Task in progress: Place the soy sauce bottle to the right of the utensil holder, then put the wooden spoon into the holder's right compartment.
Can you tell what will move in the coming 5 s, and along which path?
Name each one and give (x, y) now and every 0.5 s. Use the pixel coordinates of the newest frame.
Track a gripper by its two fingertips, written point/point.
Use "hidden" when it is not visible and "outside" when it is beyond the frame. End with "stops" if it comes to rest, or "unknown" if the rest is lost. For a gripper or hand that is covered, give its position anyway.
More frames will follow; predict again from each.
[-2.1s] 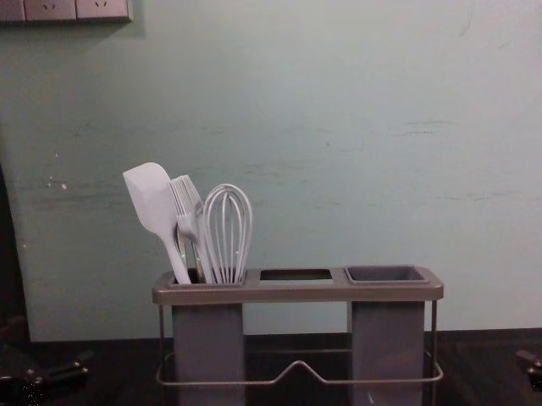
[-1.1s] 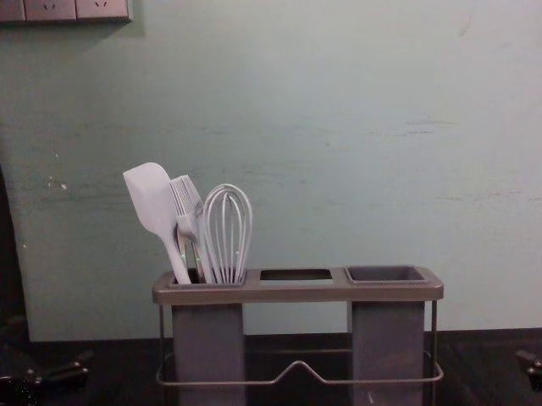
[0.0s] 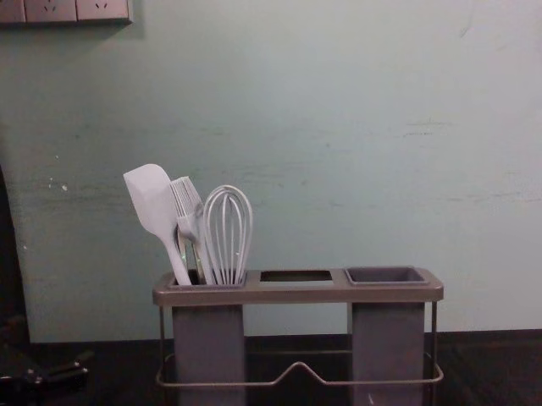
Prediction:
right gripper: outside outside outside outside (511, 374)/(540, 348) (518, 361)/(540, 340) (528, 360)/(540, 347) outside outside outside outside

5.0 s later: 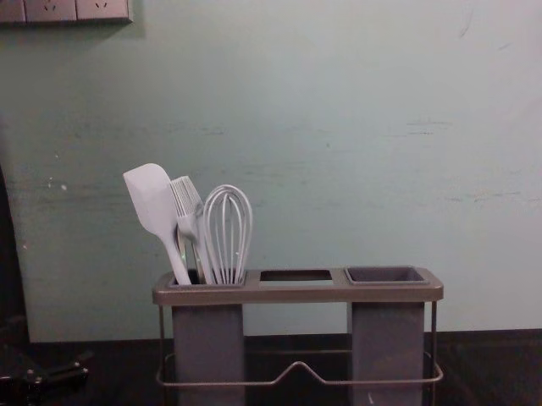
soy sauce bottle with red cap: hidden (539, 347) (512, 337) (496, 340) (480, 343) (471, 345) stops
right gripper: outside (533, 263)/(540, 253) (490, 264)/(525, 254) (473, 264)/(507, 253) (456, 263)/(490, 252) (447, 254)/(487, 239) (447, 231)/(505, 208) (427, 324)/(485, 286) (406, 403)/(467, 363) (407, 402)/(468, 366) (408, 404)/(469, 387)

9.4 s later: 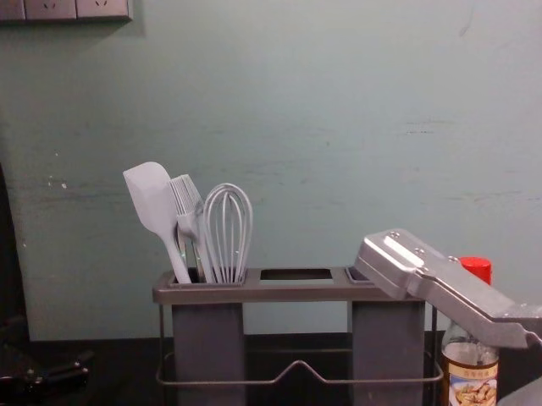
wooden spoon: hidden hidden hidden (438, 388) (475, 338) (513, 289) (525, 268) (517, 175) (467, 133) (411, 116) (382, 137)
right gripper: outside outside outside (383, 391)/(452, 362) (412, 318)/(483, 290) (440, 244)/(515, 217) (452, 216)/(526, 192) (450, 106)/(524, 88) (409, 63)/(480, 49) (362, 52)/(429, 38) (334, 75)/(396, 62)

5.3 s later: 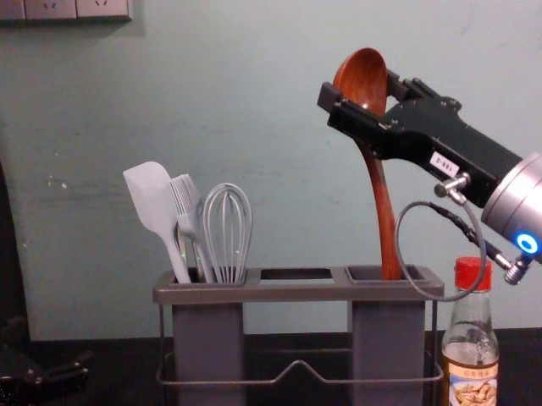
wooden spoon: (373, 159) (379, 199) (379, 229) (380, 255) (370, 273) (362, 283) stops
right gripper: (324, 96)/(386, 82) (330, 137)/(391, 120) (333, 170)/(393, 150) (336, 197)/(396, 175) (348, 184)/(411, 160) (379, 194)/(447, 167) (436, 251)/(511, 217) outside outside outside (513, 309)/(540, 287)

